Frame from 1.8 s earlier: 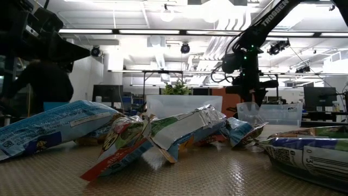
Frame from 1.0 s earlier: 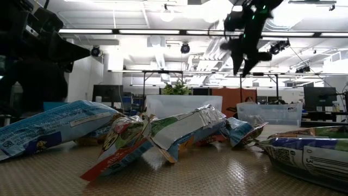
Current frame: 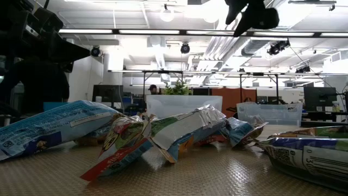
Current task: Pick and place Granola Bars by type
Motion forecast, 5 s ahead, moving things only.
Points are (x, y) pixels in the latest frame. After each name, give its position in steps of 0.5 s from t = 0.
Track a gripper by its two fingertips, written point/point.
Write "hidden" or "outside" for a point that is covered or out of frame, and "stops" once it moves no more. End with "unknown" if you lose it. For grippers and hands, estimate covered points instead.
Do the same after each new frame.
blue and red granola bar: (233, 133) (233, 133) (233, 133) (233, 133) (233, 133) (233, 133) (233, 132) (230, 113) (224, 66) (217, 19) hidden
taped green and orange granola bar: (185, 130) (185, 130) (185, 130) (185, 130) (185, 130) (185, 130) (185, 130) (187, 131) (191, 133) (194, 135) (196, 136)
robot's right gripper: (228, 26)/(234, 35) (238, 64)/(252, 70) (238, 98)/(254, 102) (224, 104)/(248, 110) (220, 124)/(245, 129) (215, 135)/(238, 139) (222, 137)/(235, 139) (227, 137)/(233, 138) (224, 107)/(229, 109) (195, 29)/(198, 32) outside

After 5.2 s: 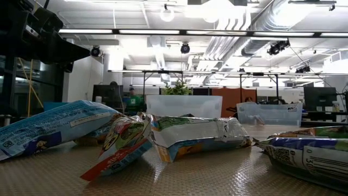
blue and red granola bar: hidden (209, 11) (241, 51) (255, 69) (256, 88) (256, 102) (252, 111) (250, 114) stops
robot's right gripper: outside (208, 8)/(210, 9) (237, 49)/(239, 49) (255, 66)/(257, 65) (254, 88)/(255, 88) (253, 103)/(254, 103) (251, 108)/(254, 107) (249, 107)/(254, 105) (241, 80)/(247, 80) (211, 33)/(215, 38) outside

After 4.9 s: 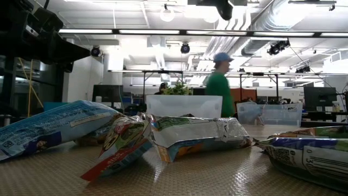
robot's right gripper: outside/(195, 3) outside outside outside/(251, 16) outside outside outside outside (325, 134)/outside outside outside

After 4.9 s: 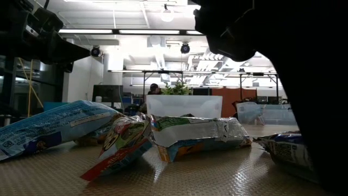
purple and green granola bar: (311, 158) (313, 157) (296, 90) (219, 44) (140, 6) (155, 31) (169, 55) (183, 80) (183, 102) (183, 111) (183, 113)
robot's right gripper: outside outside (297, 110)/(308, 114) (173, 2)/(181, 10) (128, 1)/(134, 6) (145, 38)/(148, 40) (172, 63)/(173, 63) (177, 80)/(176, 80) (177, 99)/(176, 99) (179, 107)/(178, 107) (179, 106)/(178, 107)

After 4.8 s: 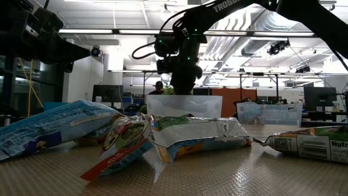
robot's right gripper: (179, 107)/(178, 107) (179, 106)/(178, 107) (178, 105)/(177, 106) (166, 73)/(165, 77) (143, 20)/(135, 27) outside/(101, 2) (106, 47)/(90, 48) (116, 48)/(81, 39) (76, 104)/(45, 87) (80, 108)/(59, 95) (72, 128)/(51, 113)

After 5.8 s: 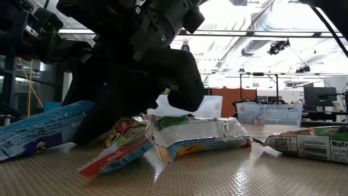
blue and purple granola bar: (54, 128) (51, 125) (48, 121) (40, 36) hidden hidden hidden hidden hidden hidden (197, 42)
robot's right gripper: (80, 142)/(62, 131) (78, 141)/(68, 134) (62, 132)/(59, 129) (1, 30)/(4, 34) outside outside outside outside outside (208, 7)/(209, 7) (187, 41)/(187, 42)

